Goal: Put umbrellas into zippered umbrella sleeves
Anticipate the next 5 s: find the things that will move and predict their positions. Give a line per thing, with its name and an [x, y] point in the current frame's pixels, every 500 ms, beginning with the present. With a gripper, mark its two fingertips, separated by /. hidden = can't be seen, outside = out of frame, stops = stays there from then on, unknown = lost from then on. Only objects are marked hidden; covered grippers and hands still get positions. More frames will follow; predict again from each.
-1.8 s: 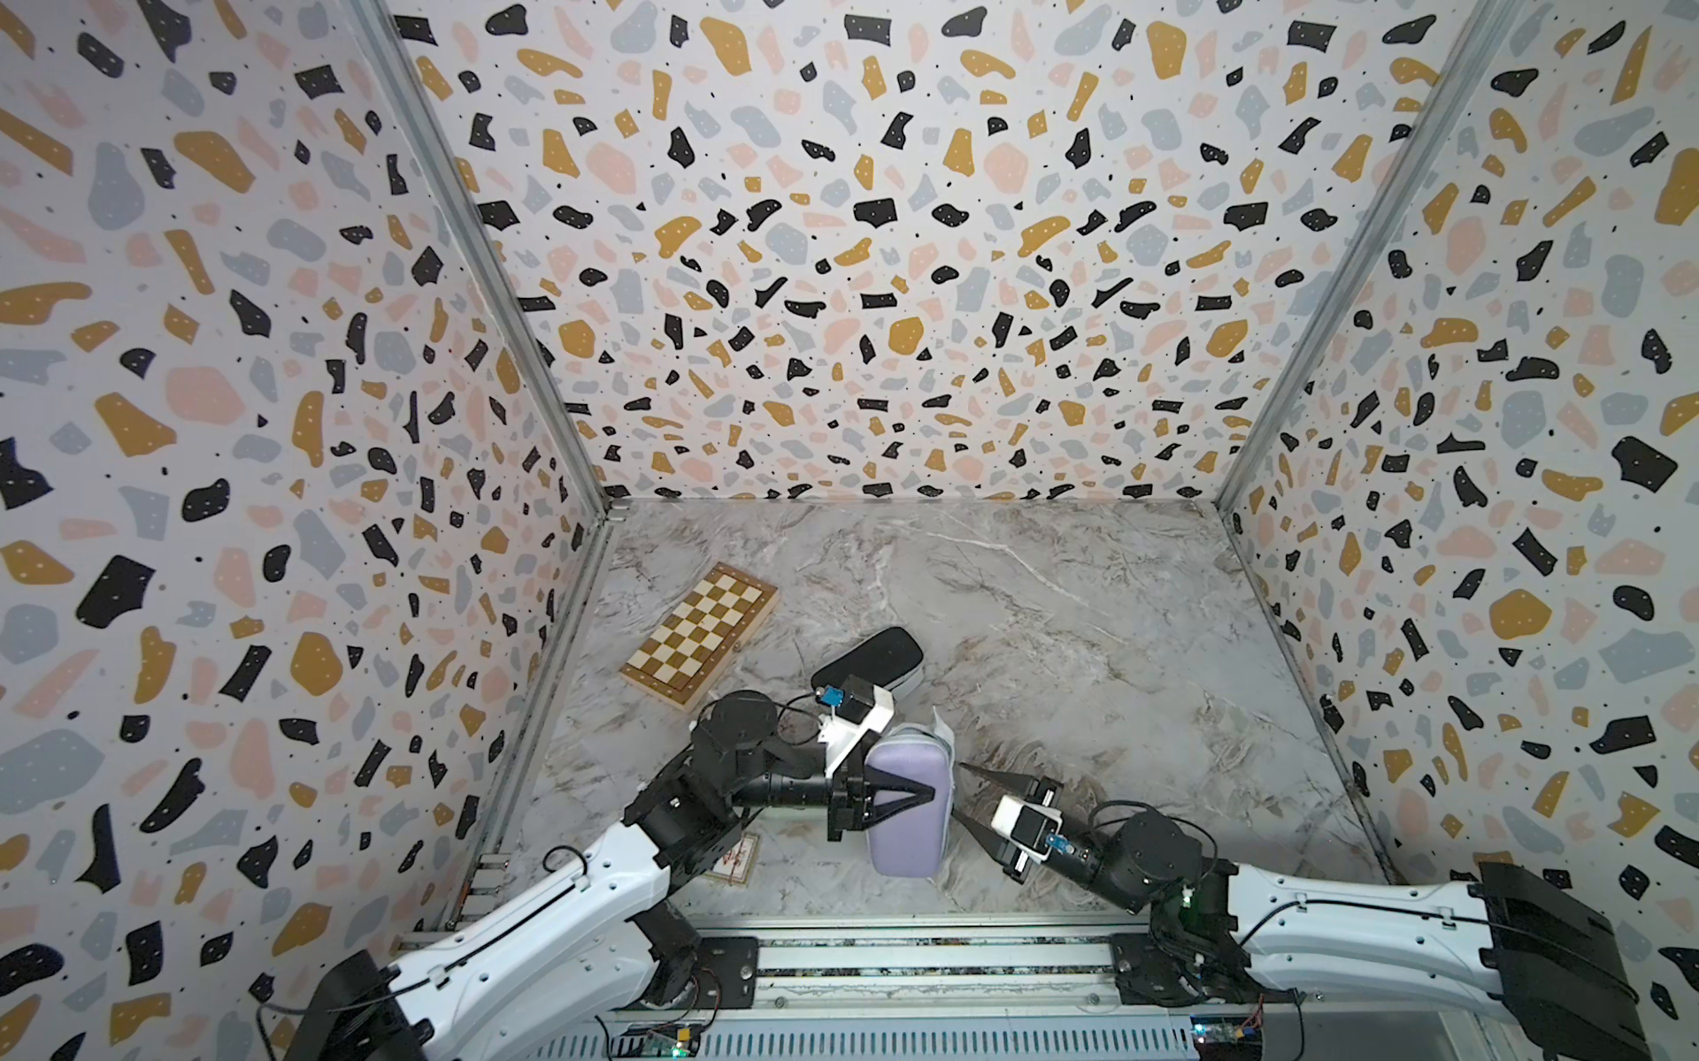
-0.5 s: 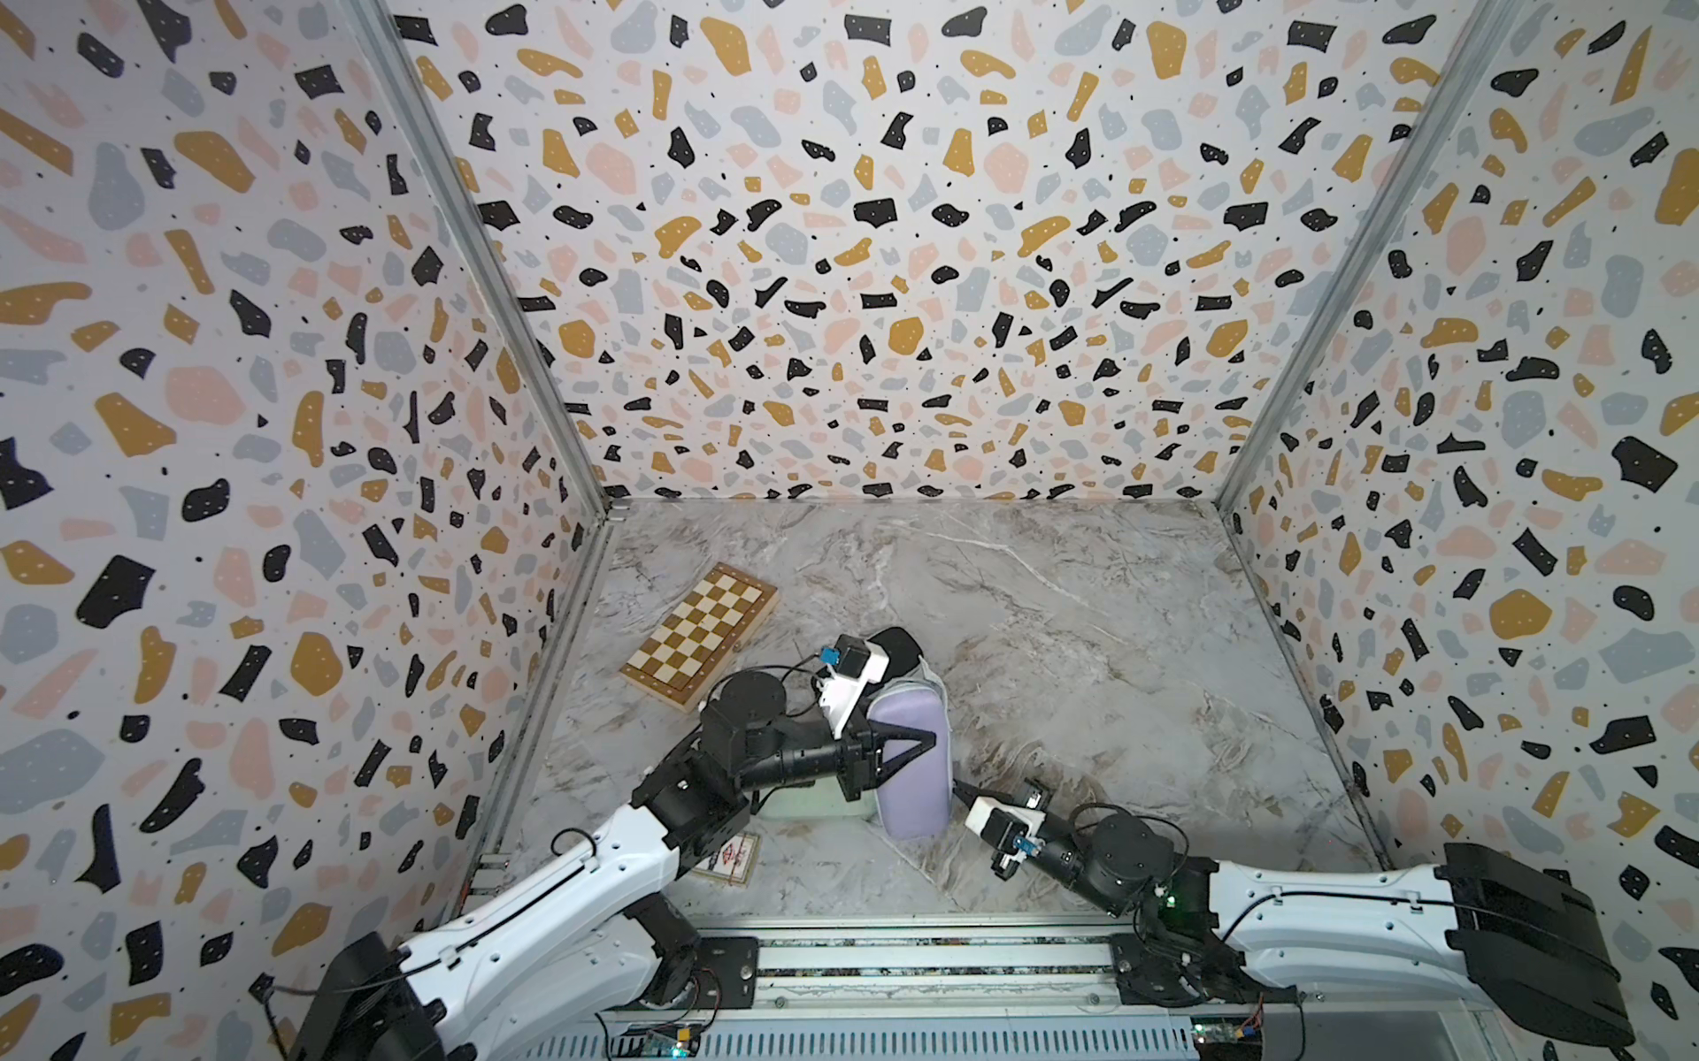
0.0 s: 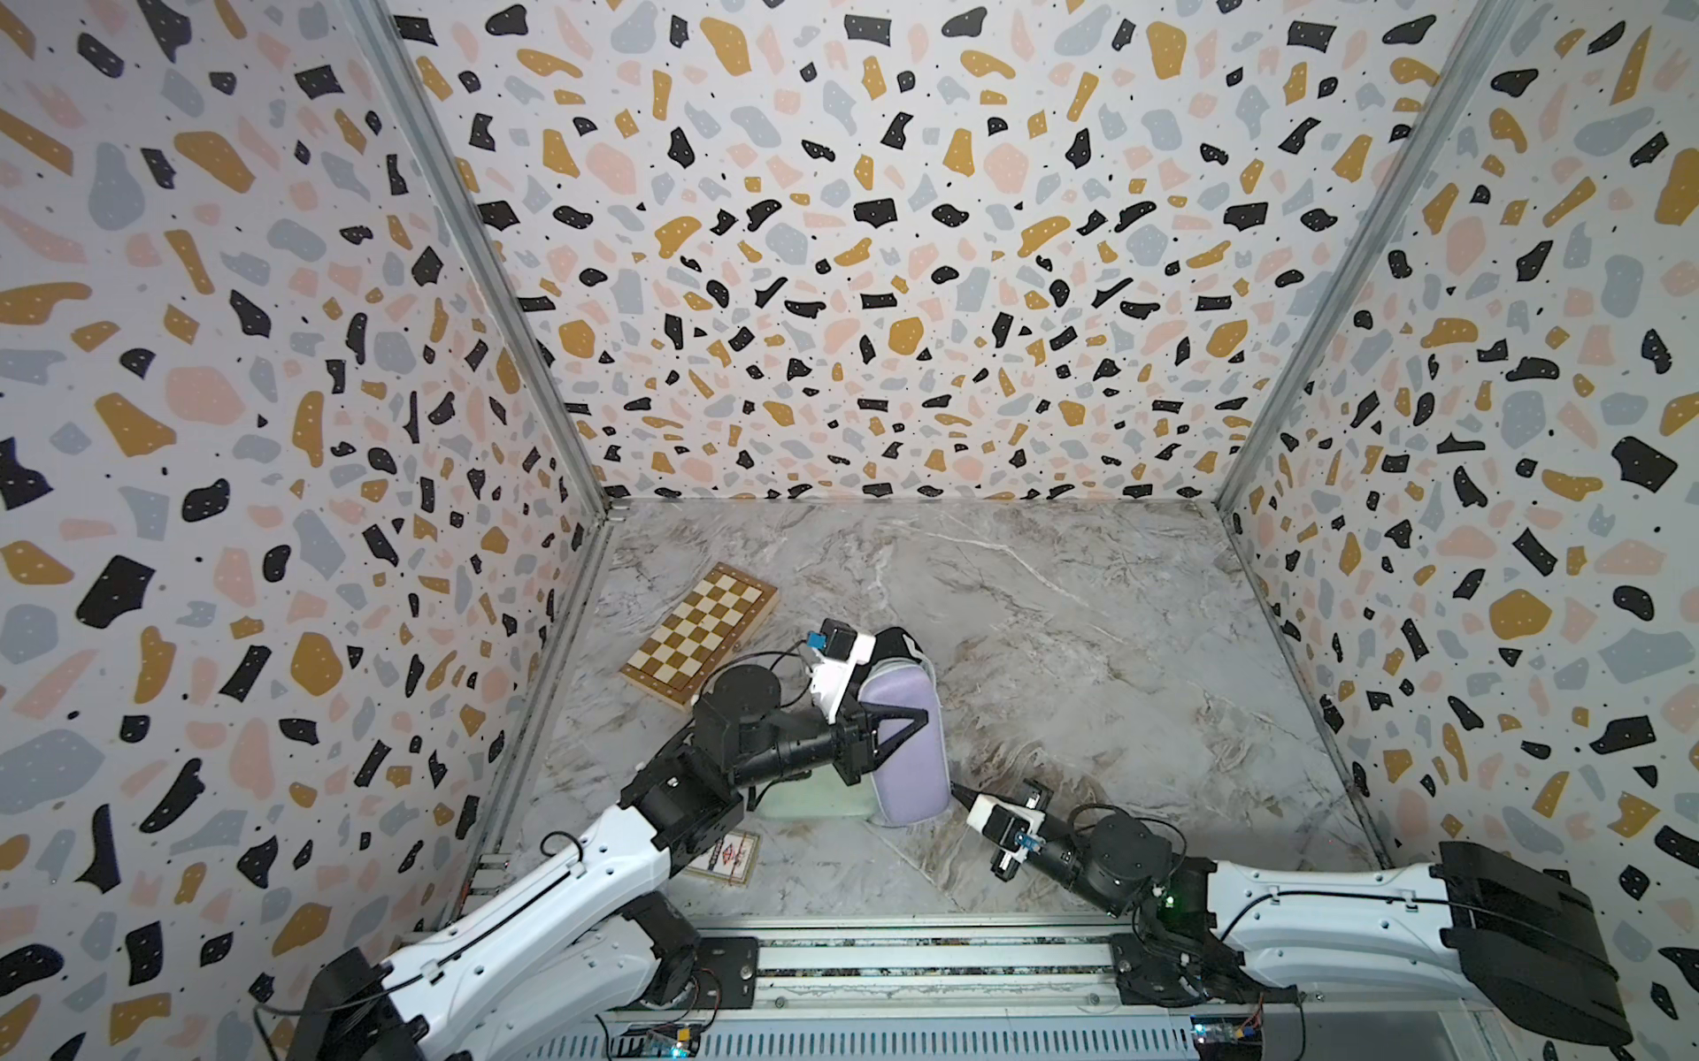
lavender zippered umbrella sleeve: [905, 743] [903, 724] [895, 718] [892, 714] [918, 708] [934, 724] [949, 717] [963, 712] stops
left gripper: [929, 714]/[921, 727] [921, 692]/[913, 708] [907, 684]/[899, 700] [900, 679]/[889, 700] [926, 676]/[913, 703] [932, 700]/[918, 727] [941, 731]/[930, 760] [953, 727]/[941, 756] [993, 696]/[975, 725] stops
right gripper: [950, 785]/[950, 793] [942, 793]/[942, 801] [915, 795]/[915, 803] [903, 782]/[900, 790] [940, 775]/[934, 782] [966, 780]/[961, 788] [999, 759]/[994, 767] [1023, 732]/[1018, 740] [1027, 712]/[1024, 720] [1020, 716]/[1017, 724] [992, 747]/[988, 755]

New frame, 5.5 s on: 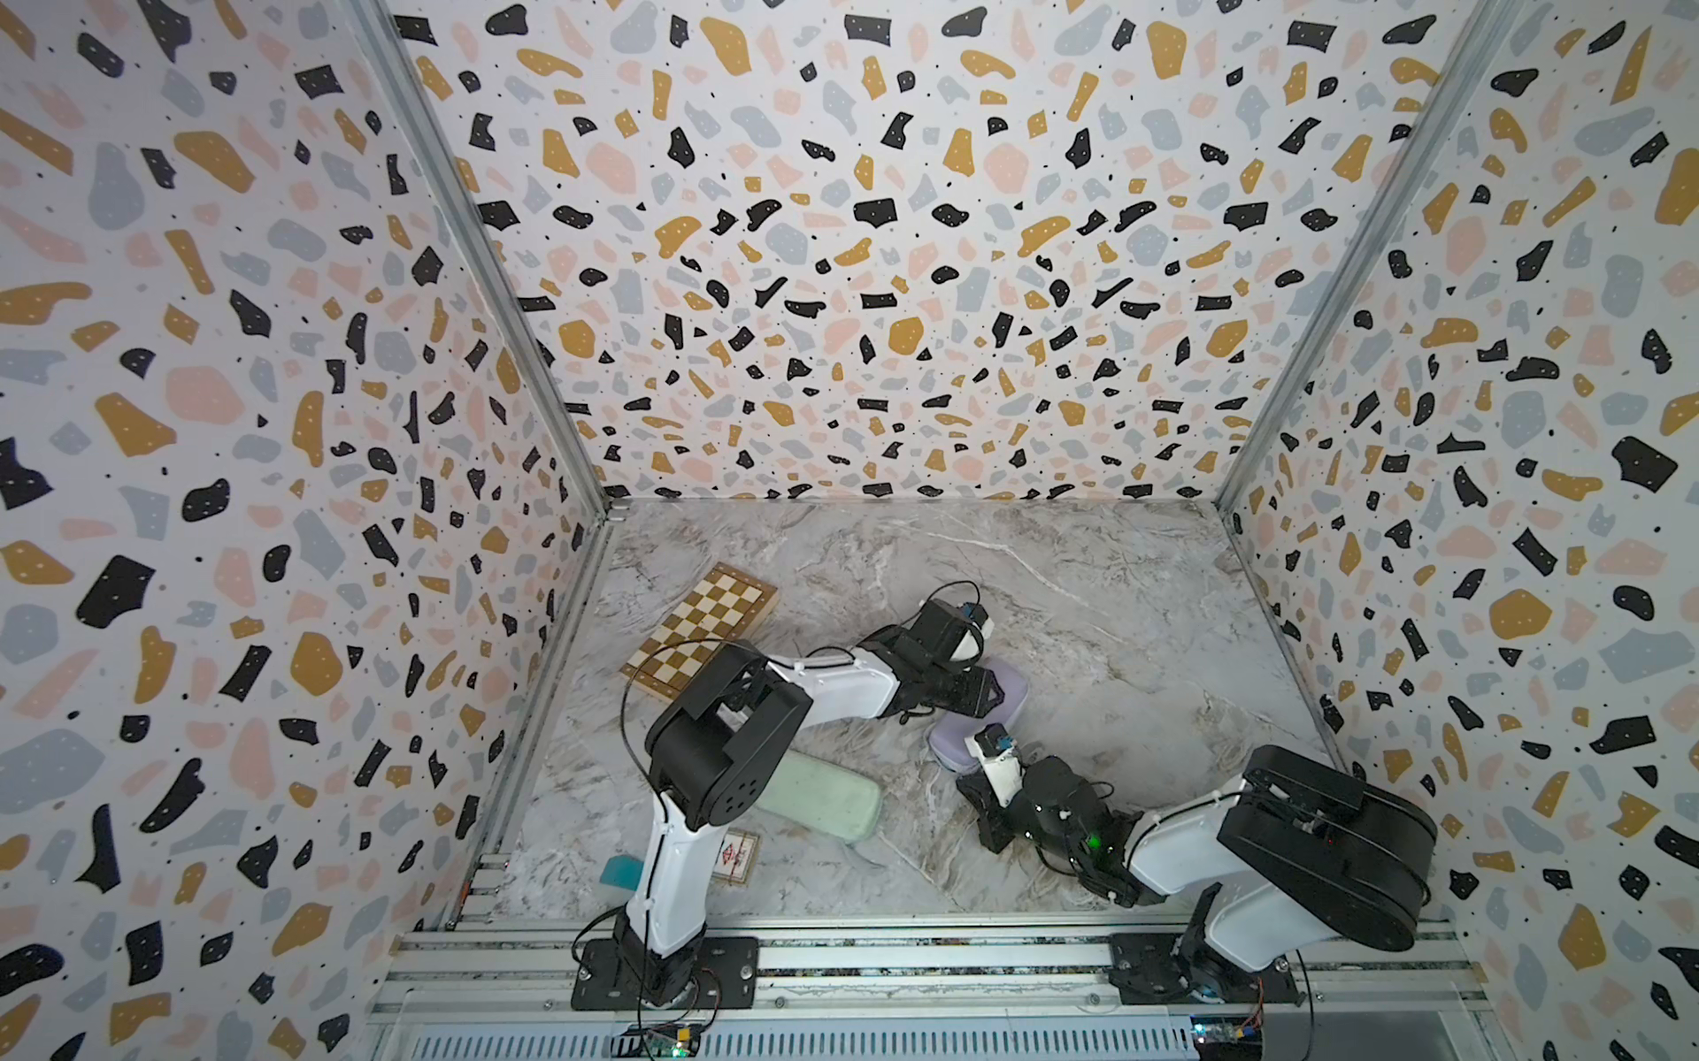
left gripper: [1001, 687]/[985, 714] [992, 676]/[976, 702] [983, 666]/[967, 691] [974, 655]/[958, 679] [972, 657]/[956, 679] [972, 660]/[956, 681] [972, 680]/[956, 705] [965, 697]/[949, 726] [949, 698]/[933, 727] [943, 695]/[929, 720] [964, 721]/[952, 746]
right gripper: [964, 777]/[958, 785] [981, 770]/[976, 778] [999, 763]/[994, 771] [1017, 756]/[1011, 764] [1012, 767]/[1007, 775] [1016, 771]/[1010, 779] stops

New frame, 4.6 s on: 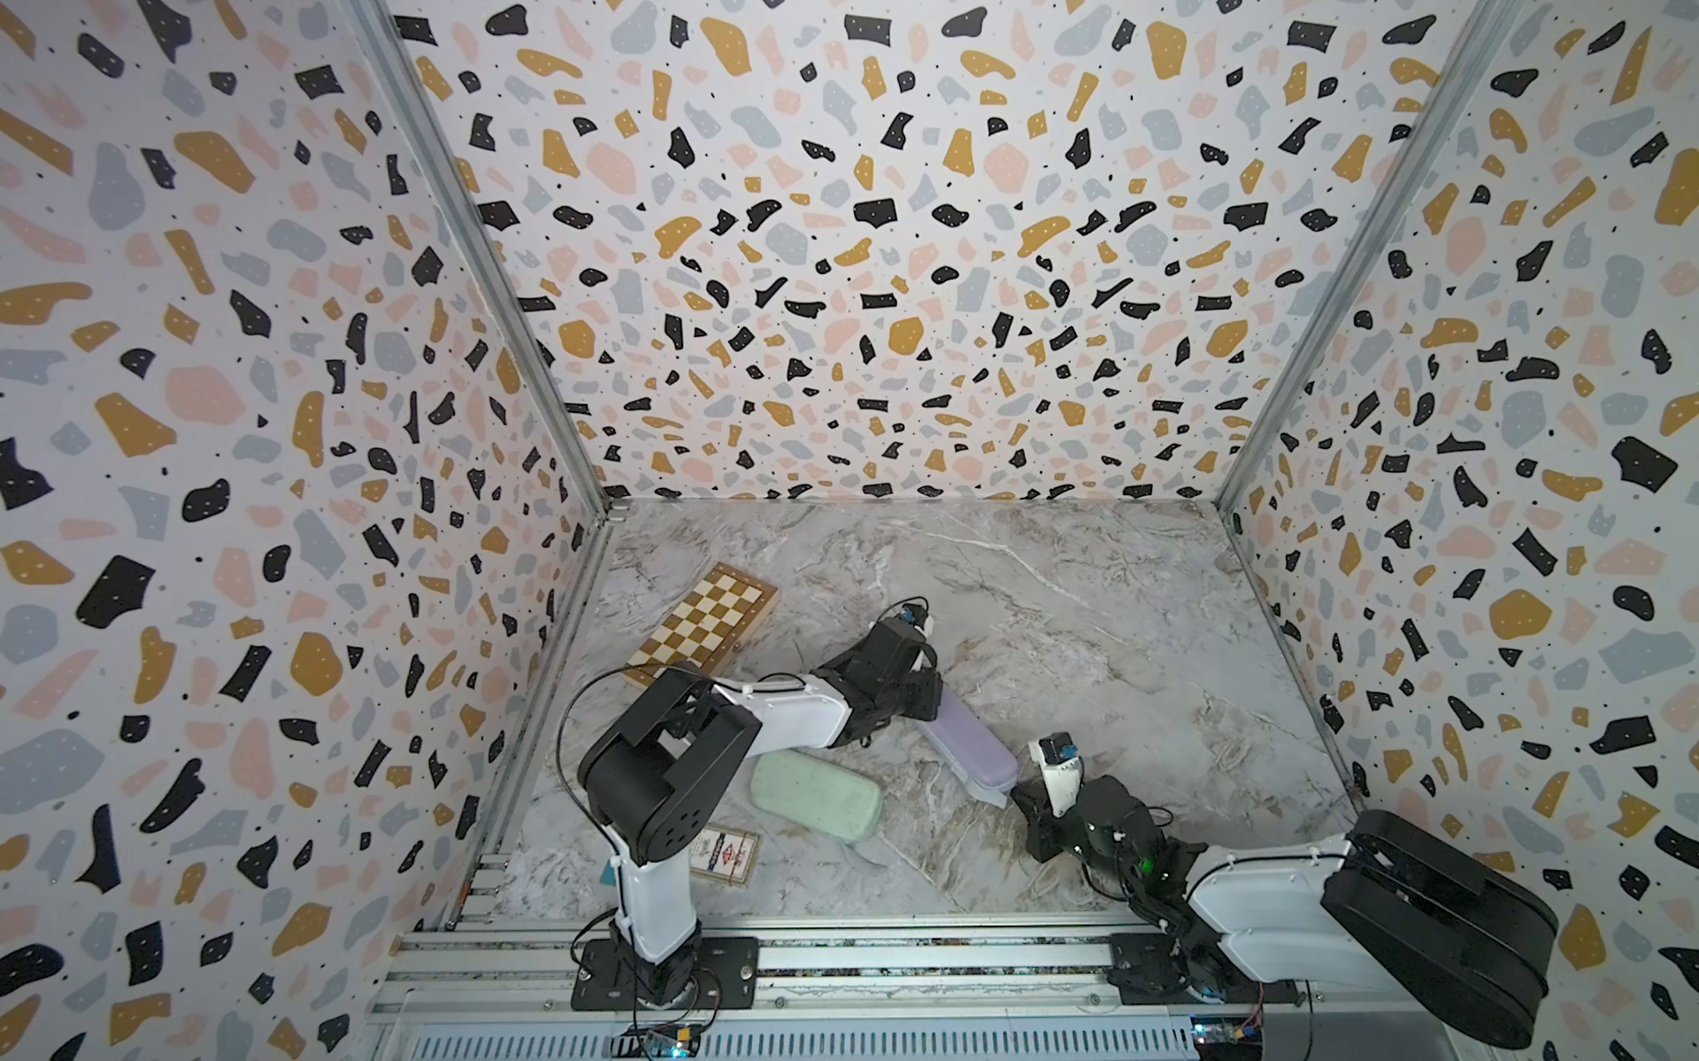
left gripper: [942, 695]/[929, 719] [970, 728]/[958, 753] [997, 761]/[986, 787] [1021, 787]/[1010, 814] [1028, 785]/[1018, 811] [1041, 785]/[1030, 809] [1039, 784]/[1029, 808] [1023, 766]/[1008, 795] [1006, 748]/[988, 782] stops

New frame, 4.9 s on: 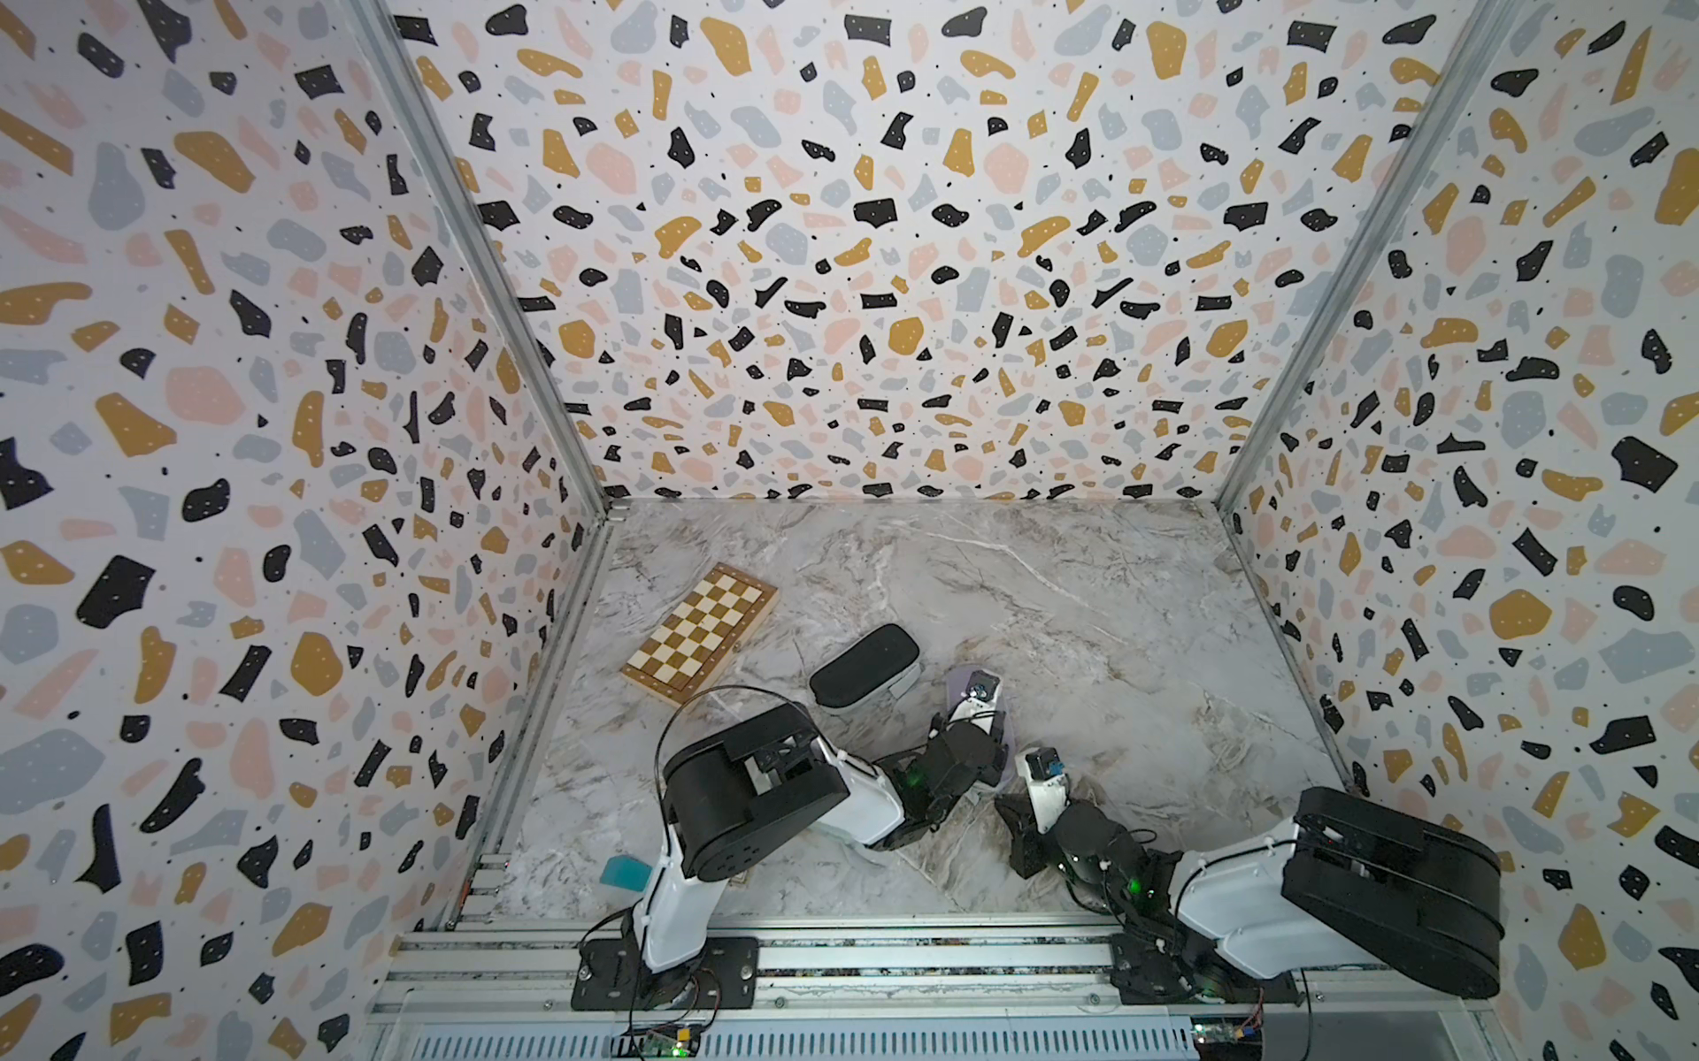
lavender zippered umbrella sleeve: [974, 721] [980, 721] [988, 721] [996, 721] [1003, 721] [1010, 722] [1030, 724] [1037, 720] [1024, 701] [1008, 680] [1002, 671]
left gripper: [1006, 748]/[990, 780] [1001, 745]/[988, 775] [1003, 732]/[986, 762] [1004, 718]/[984, 749] [1006, 706]/[982, 737] [1010, 708]/[986, 737] [1027, 709]/[1009, 736] [1027, 726]/[1009, 753] [967, 712]/[951, 740] [890, 690]/[878, 719] [818, 676]/[781, 698]
right gripper: [1001, 793]/[995, 801] [985, 793]/[980, 801] [1003, 780]/[998, 787] [1021, 766]/[1016, 774] [1038, 753]/[1033, 761] [1038, 754]/[1032, 762] [1033, 758]/[1028, 766] [1046, 743]/[1041, 751] [1048, 706]/[1046, 729] [1046, 664]/[1050, 705] [1064, 651]/[1096, 683]

